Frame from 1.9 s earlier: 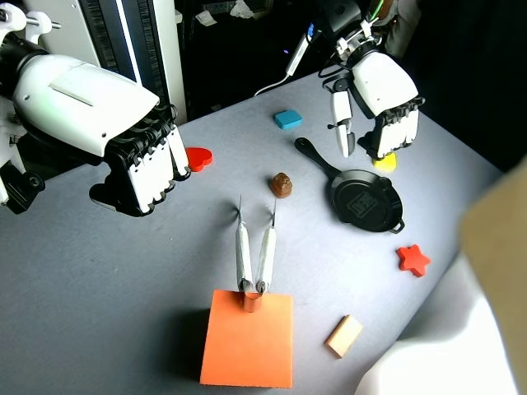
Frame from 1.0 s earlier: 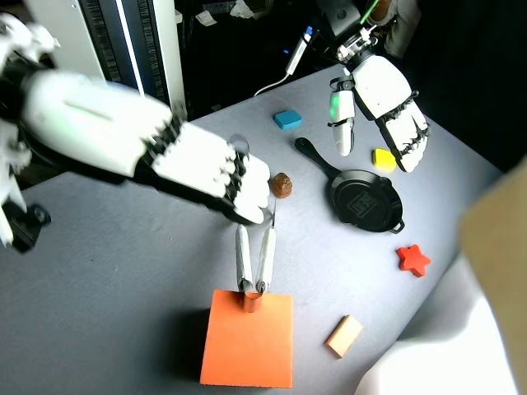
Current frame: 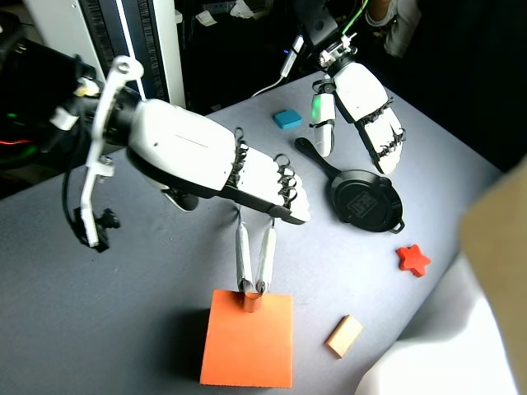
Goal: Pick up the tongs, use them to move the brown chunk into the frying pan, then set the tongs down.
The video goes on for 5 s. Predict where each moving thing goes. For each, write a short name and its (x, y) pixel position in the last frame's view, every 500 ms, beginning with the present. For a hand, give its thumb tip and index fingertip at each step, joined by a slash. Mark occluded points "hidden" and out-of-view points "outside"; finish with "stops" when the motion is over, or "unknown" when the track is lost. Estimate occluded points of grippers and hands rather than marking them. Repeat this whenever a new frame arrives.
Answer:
white-handled metal tongs: (255, 255) (255, 255) (255, 255) (255, 255) (255, 255) (255, 255) (255, 255) (255, 255) (255, 254) (255, 246) (250, 225)
left robot hand: (189, 205)/(303, 203) (188, 211)/(295, 219) (210, 227)/(317, 242) (215, 237)/(317, 255) (217, 249)/(315, 270) (224, 261)/(319, 280) (226, 264)/(309, 280) (228, 266)/(297, 277) (230, 266)/(285, 271) (233, 262)/(280, 263) (233, 247)/(277, 250)

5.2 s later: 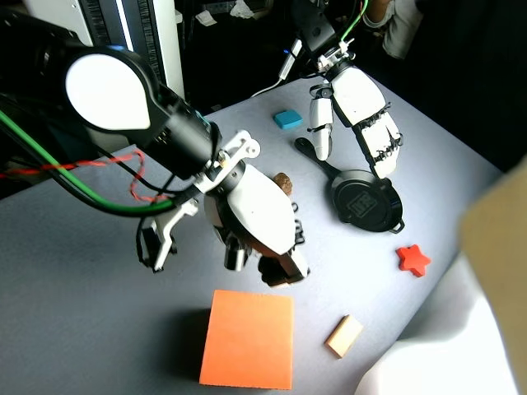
white-handled metal tongs: (246, 216) (235, 211) (234, 191) (233, 183) (232, 183) (234, 182) (241, 185) (241, 185) (237, 186) (236, 189) (237, 195)
left robot hand: (231, 239)/(275, 245) (222, 228)/(268, 242) (215, 197)/(253, 215) (214, 185)/(251, 207) (214, 185)/(250, 207) (217, 183)/(252, 206) (224, 186)/(258, 209) (224, 186)/(258, 209) (220, 185)/(254, 209) (219, 188)/(252, 212) (221, 193)/(253, 217)
right robot hand: (323, 159)/(380, 176) (329, 160)/(388, 177) (346, 162)/(403, 175) (353, 163)/(409, 175) stops

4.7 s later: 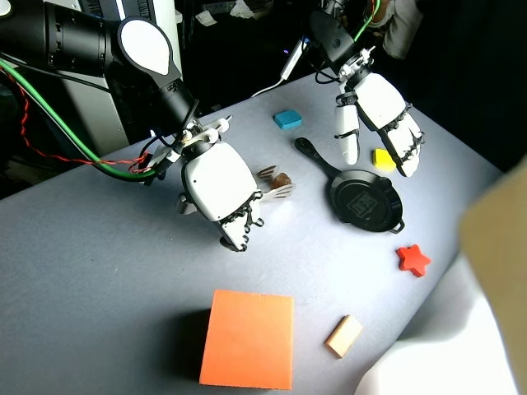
white-handled metal tongs: (234, 192) (240, 197) (243, 194) (245, 192) (244, 193) (243, 195) (244, 195) (243, 196) (245, 193) (255, 188) (269, 188)
brown chunk: (281, 185) (282, 185) (285, 185) (286, 184) (284, 184) (282, 184) (282, 185) (282, 185) (284, 185) (299, 194) (319, 194)
left robot hand: (217, 190)/(249, 215) (224, 195)/(256, 219) (227, 192)/(255, 213) (230, 190)/(254, 209) (229, 191)/(253, 211) (228, 192)/(252, 212) (229, 193)/(254, 212) (228, 193)/(253, 213) (229, 190)/(251, 208) (233, 181)/(247, 203) (241, 177)/(253, 202)
right robot hand: (351, 163)/(405, 175) (351, 163)/(405, 175) (351, 163)/(405, 175) (352, 163)/(407, 175) (361, 164)/(415, 174) (370, 164)/(424, 172) (369, 165)/(423, 173) (368, 165)/(422, 173) (365, 165)/(419, 174) (362, 164)/(416, 174) (367, 164)/(420, 174)

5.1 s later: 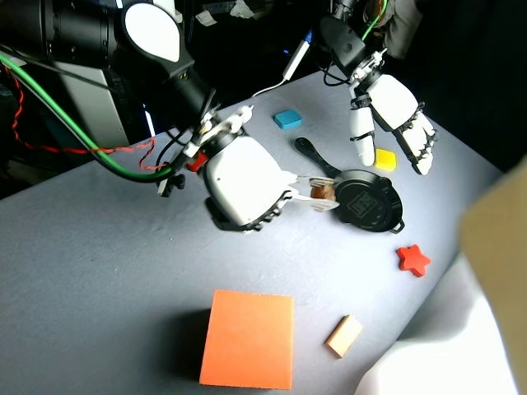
white-handled metal tongs: (272, 188) (291, 191) (309, 195) (325, 199) (326, 203) (331, 200) (330, 196) (313, 208) (297, 219) (290, 224) (290, 224)
brown chunk: (323, 193) (336, 194) (349, 195) (358, 195) (355, 196) stops
left robot hand: (243, 177)/(255, 202) (269, 183)/(280, 207) (295, 189)/(305, 212) (315, 195)/(327, 217) (316, 200)/(335, 225) (318, 196)/(344, 225) (313, 191)/(344, 220) (293, 202)/(330, 225) (273, 214)/(315, 231) (244, 210)/(299, 227) (188, 189)/(251, 209)
right robot hand: (368, 165)/(422, 174) (378, 162)/(430, 169) (387, 159)/(439, 164) (395, 157)/(445, 161) (395, 158)/(445, 162) (395, 158)/(445, 162) (388, 159)/(438, 165) (369, 161)/(420, 171) (350, 163)/(402, 177) (340, 163)/(395, 180) (328, 163)/(378, 176)

